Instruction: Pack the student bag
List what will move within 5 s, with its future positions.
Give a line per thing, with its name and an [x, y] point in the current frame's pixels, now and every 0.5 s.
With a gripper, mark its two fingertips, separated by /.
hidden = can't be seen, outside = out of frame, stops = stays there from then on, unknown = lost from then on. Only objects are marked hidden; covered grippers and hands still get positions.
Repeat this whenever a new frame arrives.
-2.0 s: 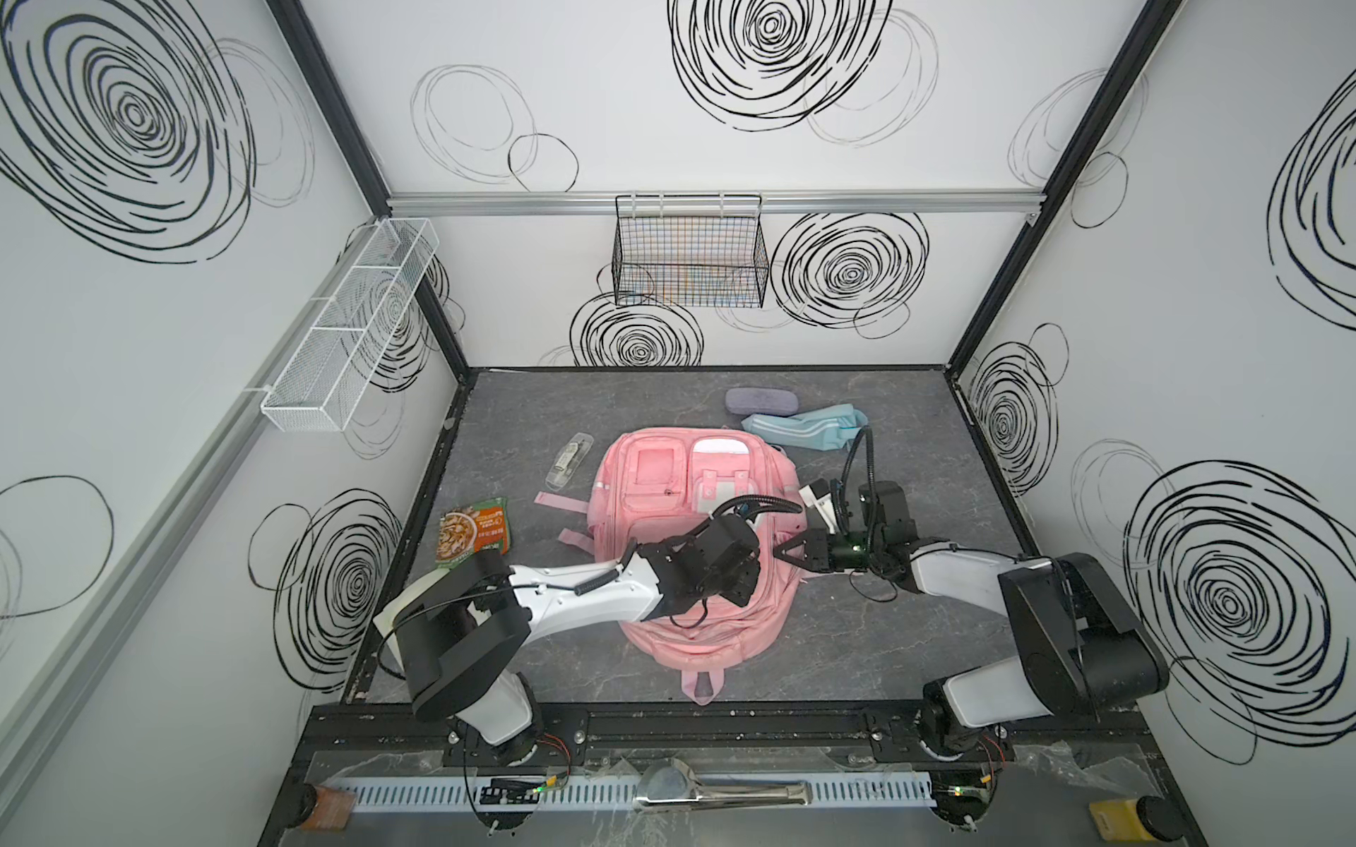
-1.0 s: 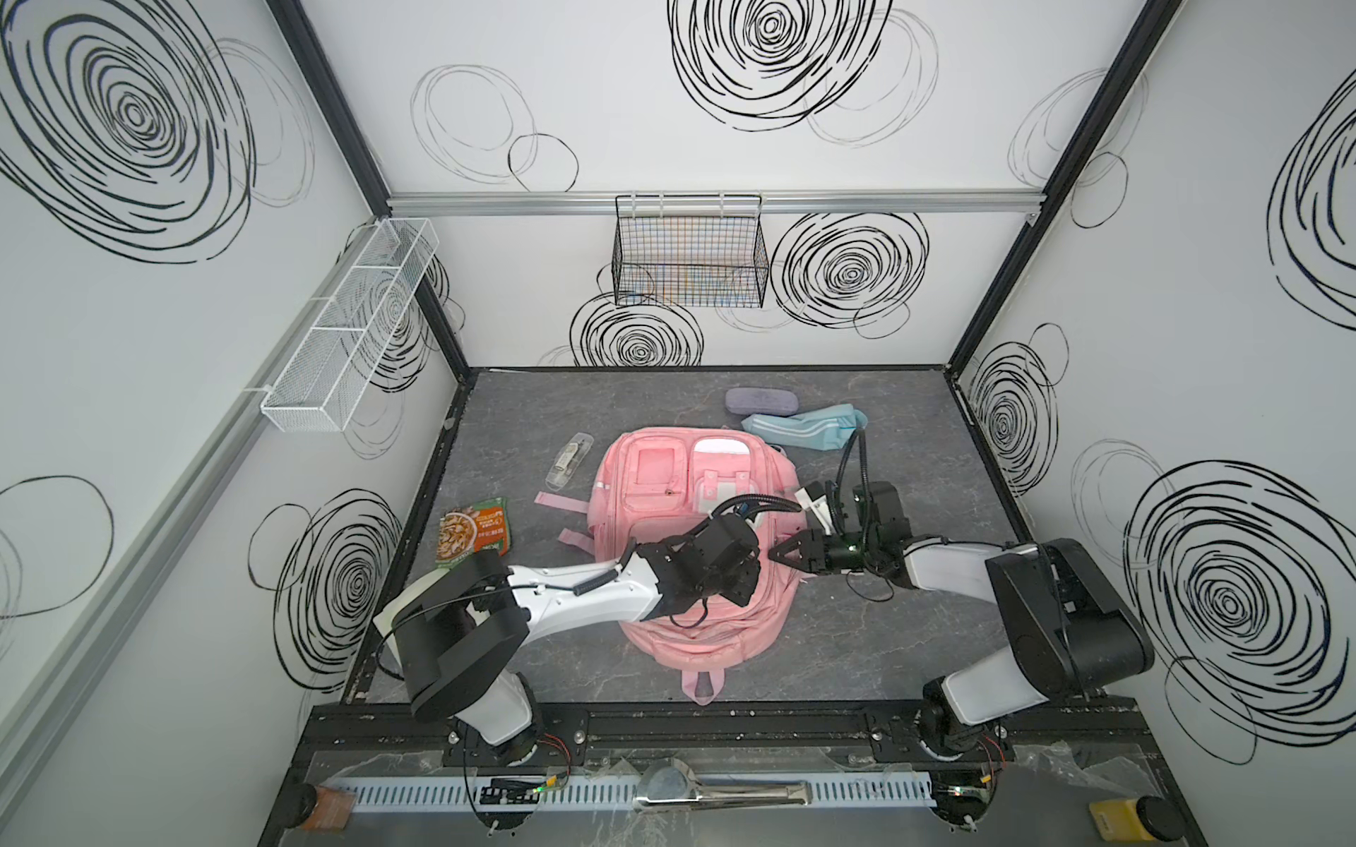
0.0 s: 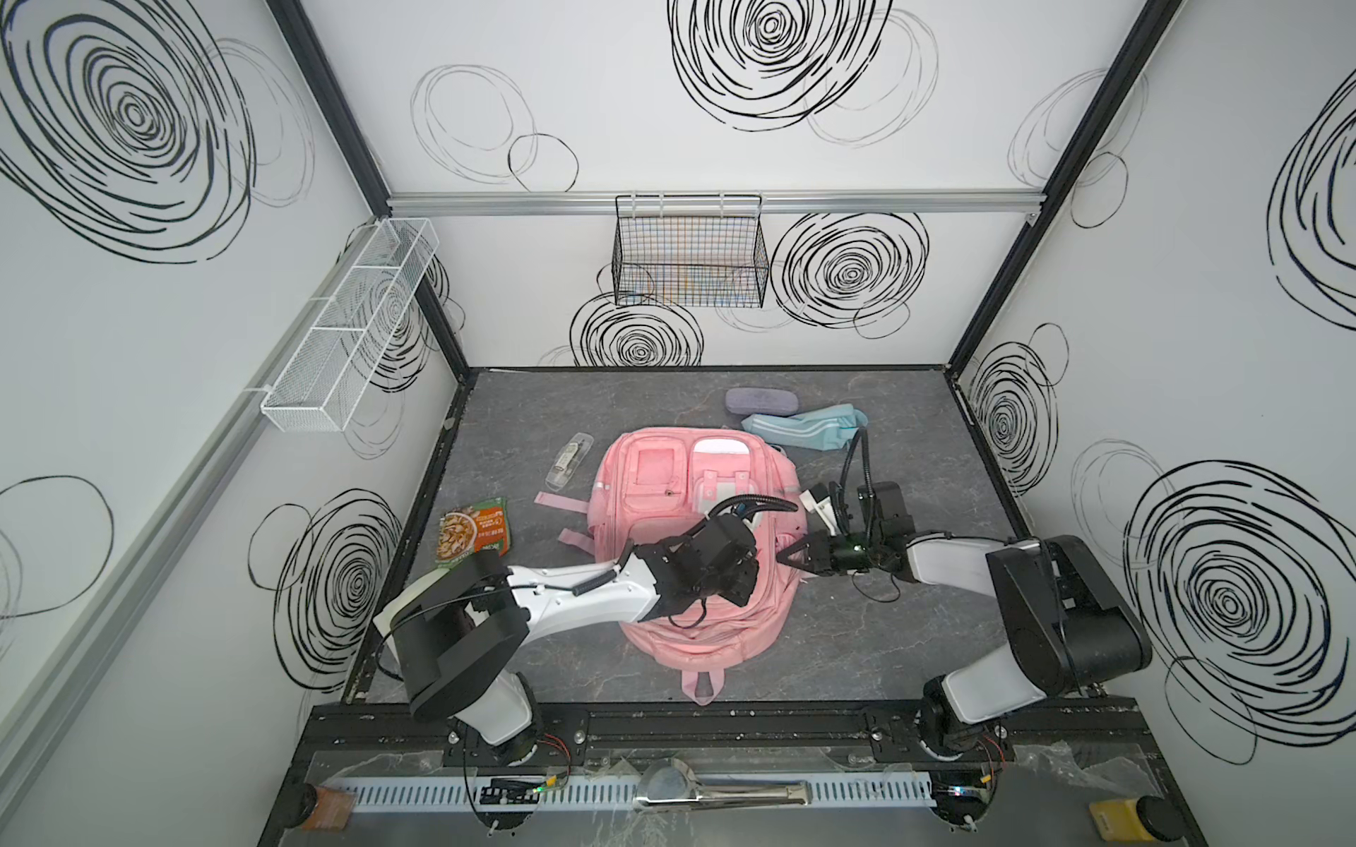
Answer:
robot's left gripper: [747, 563]/[753, 565] [747, 559]/[753, 561] [736, 535]/[742, 535] [736, 519]/[742, 518] [738, 502]/[744, 501] [731, 499]/[758, 498] [732, 526]/[757, 539] [730, 545]/[744, 556] [731, 518]/[732, 519] [732, 502]/[733, 502] [725, 493]/[727, 493]
robot's right gripper: [778, 557]/[779, 557] [774, 557]/[774, 557] [777, 541]/[777, 541] [774, 556]/[775, 555] [743, 593]/[743, 593] [734, 595]/[734, 595] [738, 601]/[738, 601] [738, 598]/[739, 598] [747, 588]/[747, 587] [715, 601]/[715, 601] [702, 593]/[702, 593]

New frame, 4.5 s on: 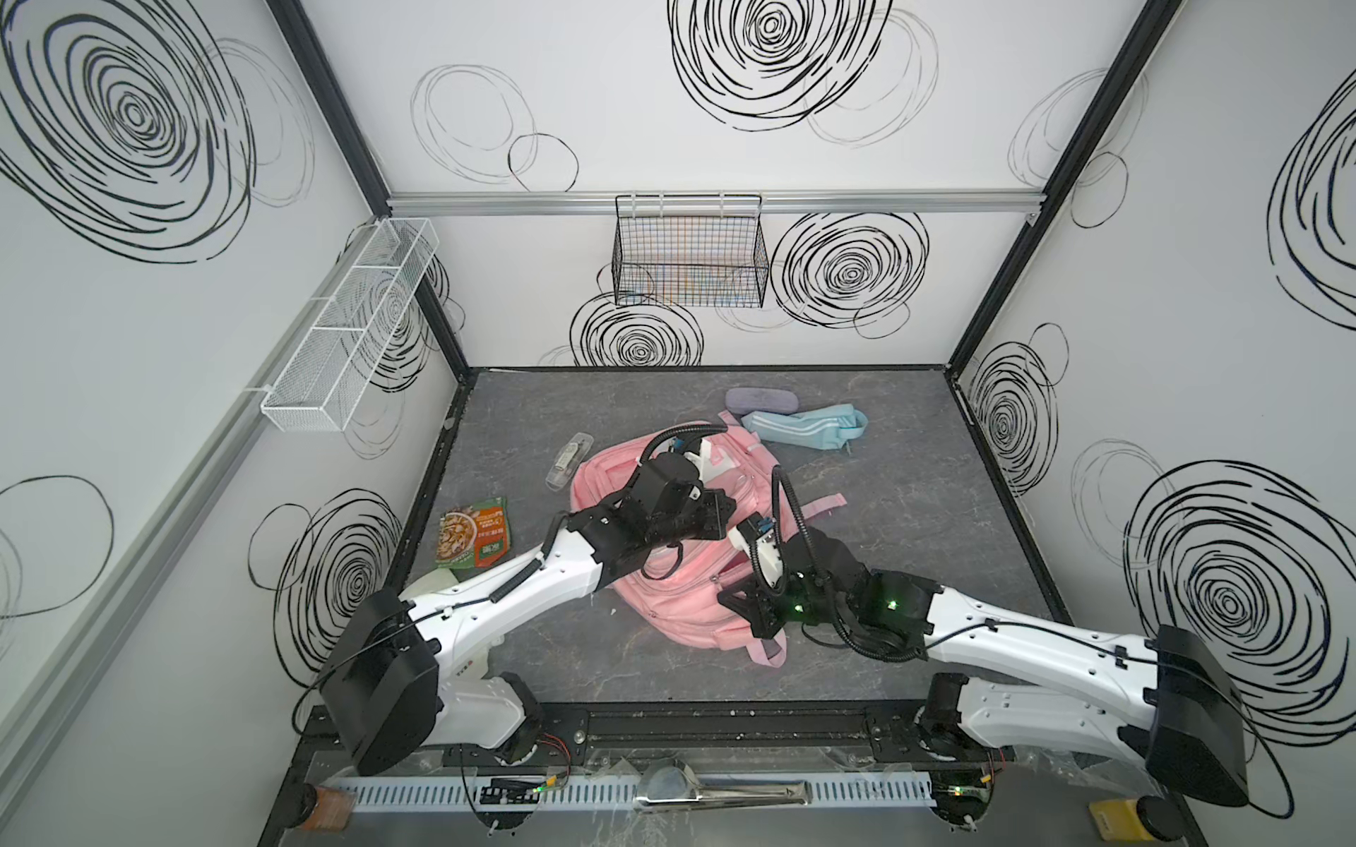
pink backpack: [682, 529] [679, 524] [680, 527] [680, 524] [680, 521] [680, 521] [682, 521] [691, 528] [708, 539] stops
robot's left gripper: [731, 503]/[733, 503] [725, 494]/[726, 494] [730, 480]/[732, 479] [740, 477]/[741, 476] [744, 482]/[746, 482] [746, 482]/[748, 481] [752, 485]/[754, 485] [757, 474]/[759, 474] [754, 478]/[756, 478] [740, 474]/[742, 473] [737, 472]/[738, 472]
robot's right gripper: [717, 599]/[718, 599] [701, 593]/[702, 593] [729, 592]/[730, 592] [710, 609]/[711, 609] [684, 608]/[684, 608] [681, 604]/[681, 604] [683, 608]/[684, 608] [711, 602]/[726, 583] [816, 500]/[833, 499] [836, 437]/[863, 436] [805, 426]/[827, 406]

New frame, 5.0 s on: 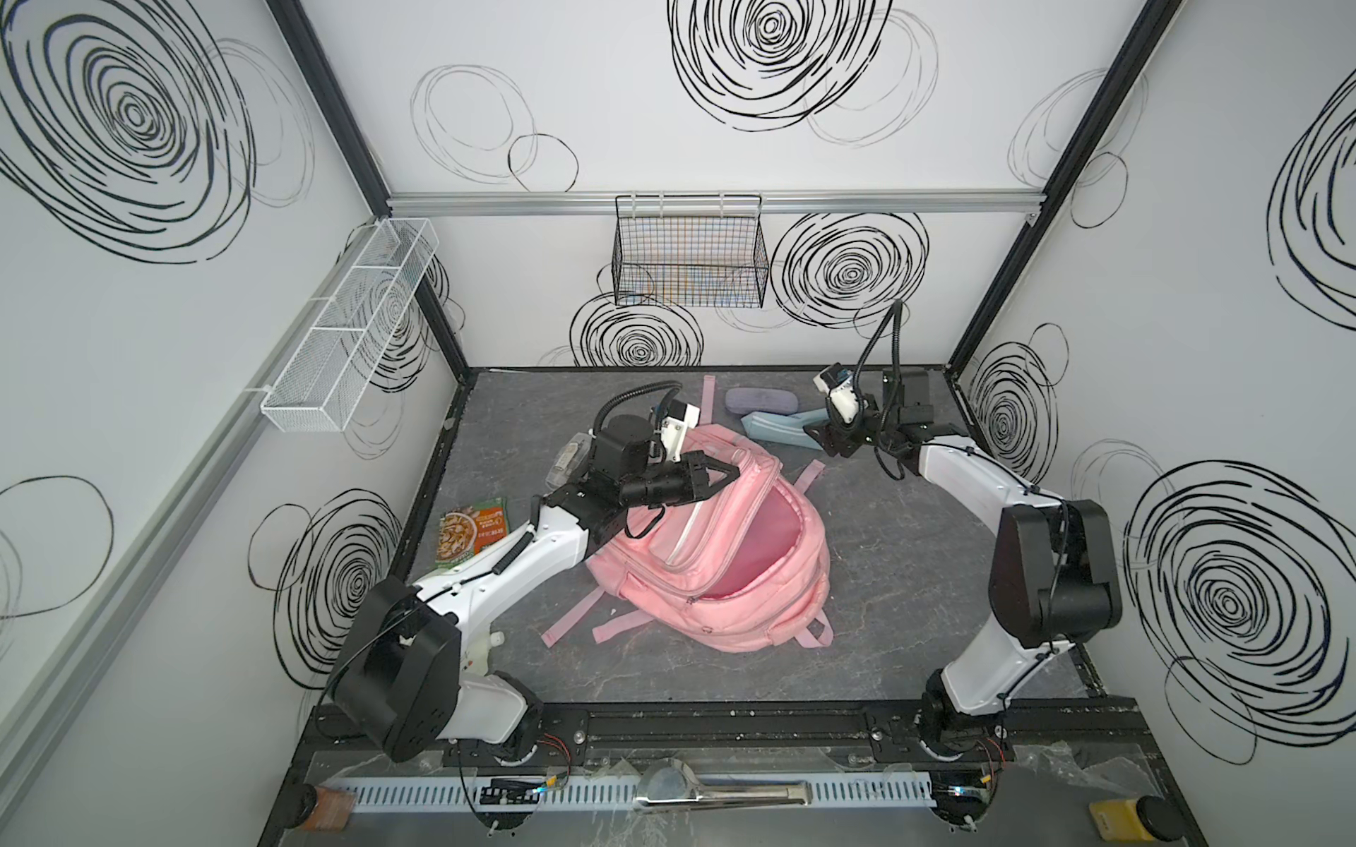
light blue pencil pouch: [801, 428] [798, 428] [794, 428] [790, 428] [782, 432] [807, 432] [825, 430] [833, 450] [812, 487] [784, 527] [776, 520]
robot's left gripper: [737, 473]/[738, 472] [736, 474]/[737, 474] [736, 479]/[737, 478] [735, 478]/[736, 478] [733, 476]/[734, 476] [720, 472]/[720, 472] stops
robot's right gripper: [804, 426]/[825, 406] [795, 441]/[809, 419] [788, 439]/[801, 418] [785, 421]/[802, 397] [778, 435]/[786, 424] [800, 436]/[801, 436] [825, 416]/[825, 416] [834, 451]/[834, 451] [823, 492]/[823, 493] [785, 514]/[785, 514] [773, 507]/[773, 507]

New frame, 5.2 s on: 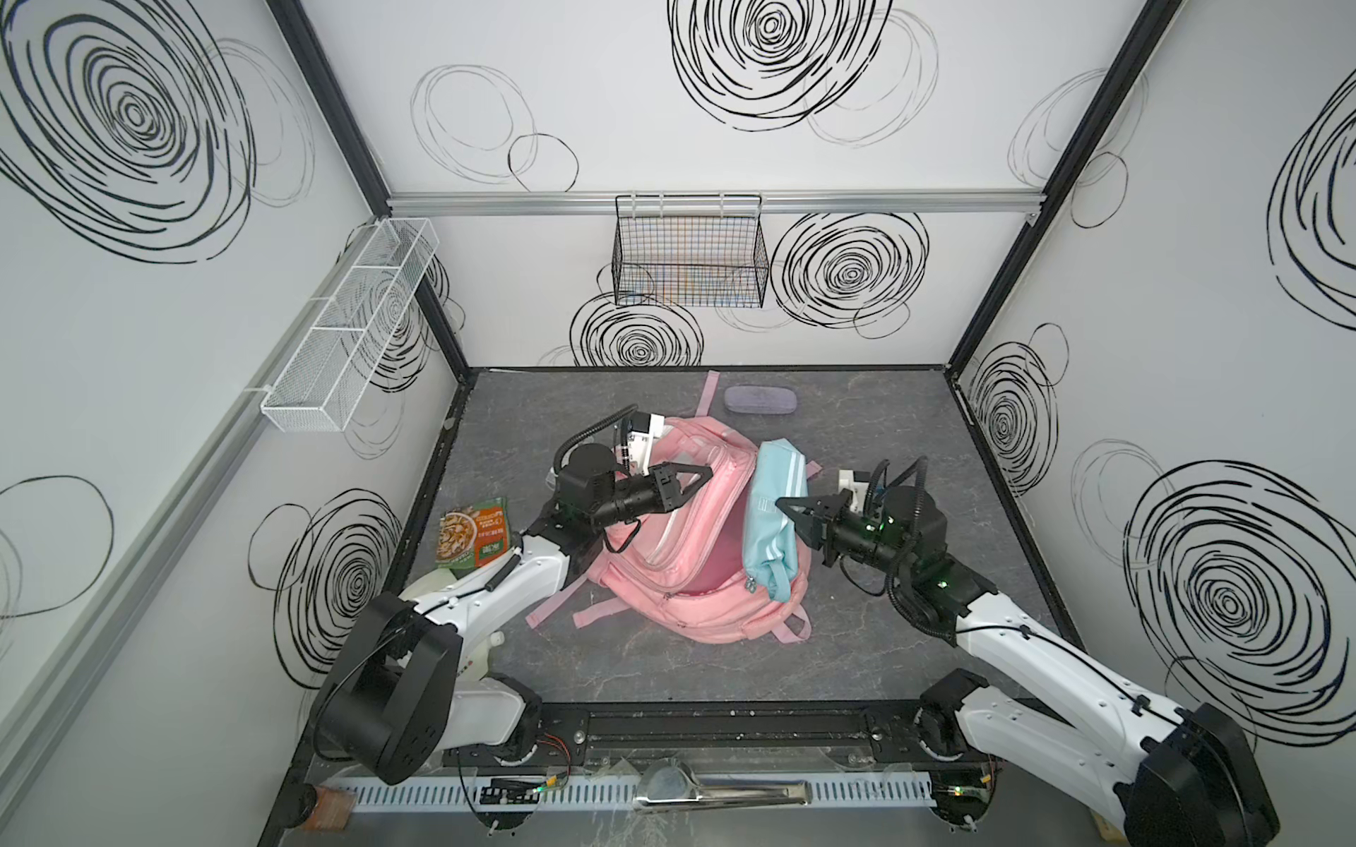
robot's left gripper: [710, 473]/[711, 473] [710, 471]/[711, 471] [717, 476]/[717, 476] [713, 477]/[713, 477] [714, 479]/[714, 479] [719, 483]/[719, 483] [722, 487]/[722, 487] [724, 486]/[724, 486] [733, 491]/[734, 491] [739, 497]/[740, 497] [745, 504]/[746, 504]
robot's right gripper: [776, 504]/[776, 504] [754, 505]/[754, 505] [712, 493]/[711, 493] [697, 487]/[694, 505] [739, 503]/[748, 520] [735, 474]/[744, 482] [684, 517]/[691, 523] [732, 490]/[742, 505] [811, 458]/[827, 473] [776, 392]/[798, 389] [759, 395]/[781, 387]

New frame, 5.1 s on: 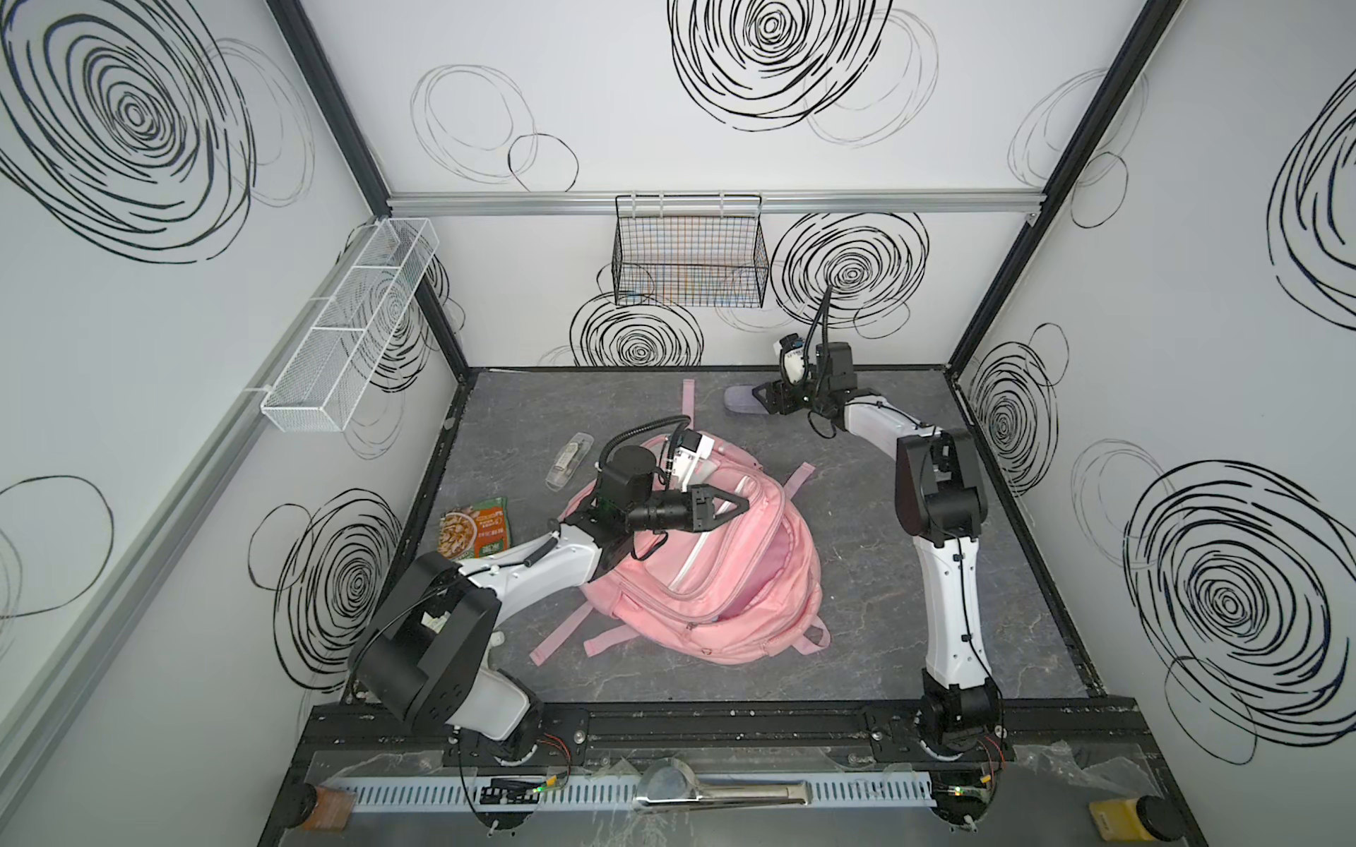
purple glasses case: [761, 400] [756, 400] [761, 400] [763, 400] [763, 400] [761, 400] [760, 401] [759, 402] [777, 420] [800, 442] [809, 470]
robot's right gripper: [755, 389]/[777, 381] [744, 397]/[764, 387] [751, 403]/[772, 392] [754, 403]/[776, 391] [752, 403]/[776, 391] [752, 400]/[778, 388] [752, 407]/[780, 394] [757, 412]/[783, 400] [765, 412]/[785, 405] [798, 421]/[821, 418] [810, 506]/[833, 502]

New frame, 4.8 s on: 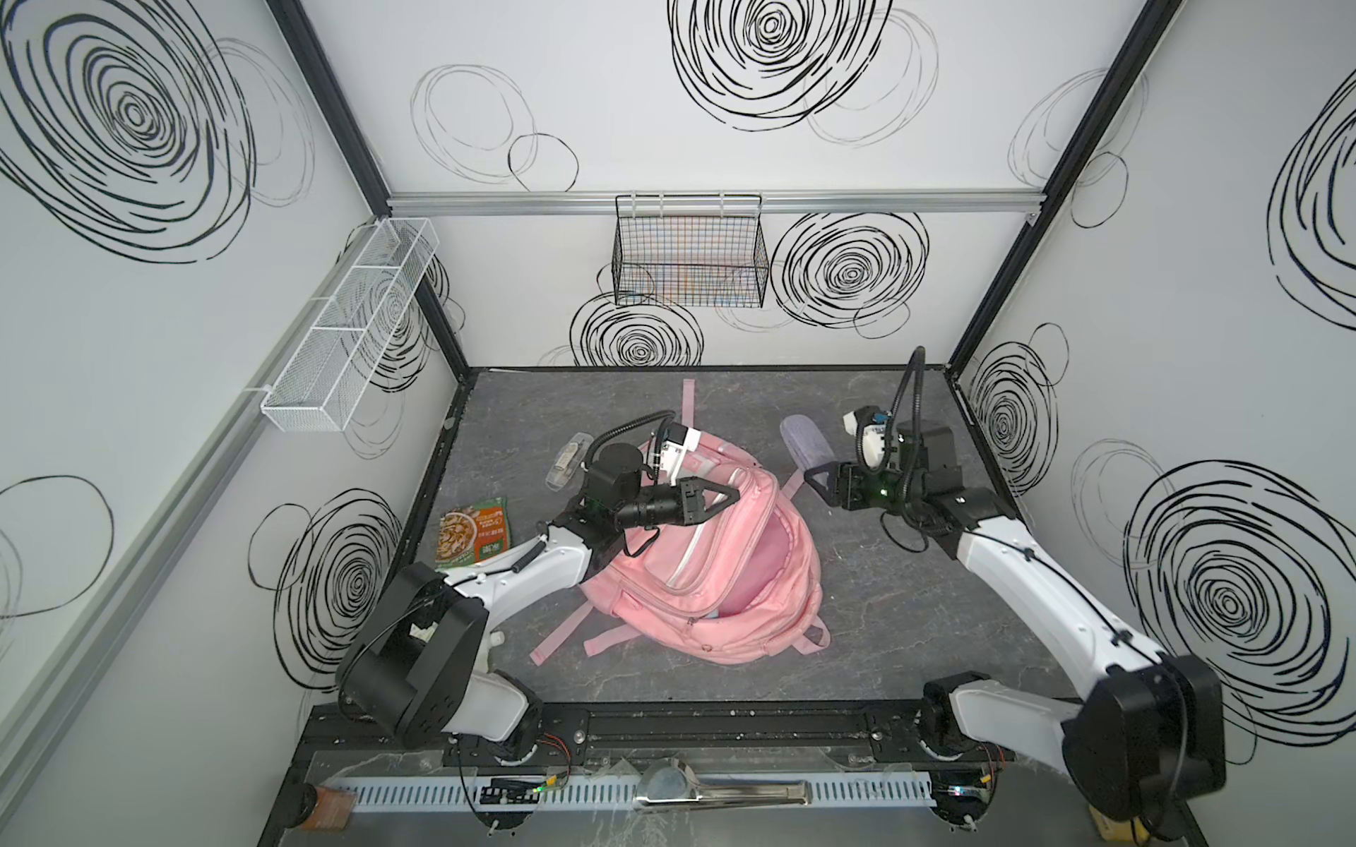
purple glasses case: [814, 455] [803, 491] [792, 528] [772, 535] [753, 527] [752, 528] [750, 531] hidden hidden hidden hidden
robot's left gripper: [736, 495]/[737, 494] [731, 490]/[731, 490] [729, 488]/[729, 488] [733, 492]/[734, 492] [734, 493]/[735, 493] [733, 492]/[733, 491] [732, 491]/[733, 491] [685, 448]/[705, 452] [574, 486]/[608, 487] [557, 492]/[592, 492] [561, 495]/[595, 495]
robot's right gripper: [806, 473]/[830, 470] [795, 544]/[817, 541] [776, 572]/[799, 571] [751, 559]/[774, 557] [729, 536]/[755, 533] [736, 532]/[765, 528] [751, 559]/[771, 548] [708, 635]/[730, 618] [652, 652]/[678, 640] [664, 647]/[689, 639] [681, 612]/[700, 608]

